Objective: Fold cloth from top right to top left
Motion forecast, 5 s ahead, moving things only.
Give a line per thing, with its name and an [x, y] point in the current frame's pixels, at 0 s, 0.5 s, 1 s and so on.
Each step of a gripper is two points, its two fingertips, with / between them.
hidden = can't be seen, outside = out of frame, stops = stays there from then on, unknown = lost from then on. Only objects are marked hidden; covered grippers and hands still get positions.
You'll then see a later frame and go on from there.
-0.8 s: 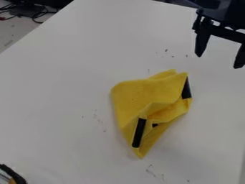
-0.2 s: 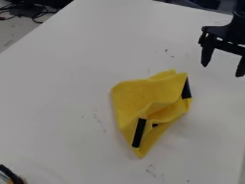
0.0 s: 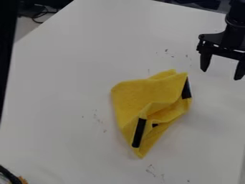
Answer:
black robot gripper: [204, 71]/[236, 80] [201, 87]/[233, 94] [190, 86]/[221, 92] [184, 83]/[215, 89] [182, 84]/[212, 89] [178, 84]/[205, 89] [176, 83]/[195, 86] [181, 83]/[189, 85] [183, 82]/[190, 83] [180, 78]/[194, 81] [177, 74]/[198, 79]

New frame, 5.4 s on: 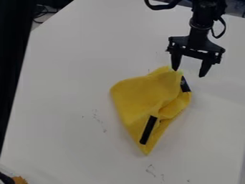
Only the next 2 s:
black robot gripper: [175, 71]/[201, 77] [172, 73]/[199, 79] [174, 77]/[197, 82] [176, 79]/[193, 82] [179, 78]/[186, 80]

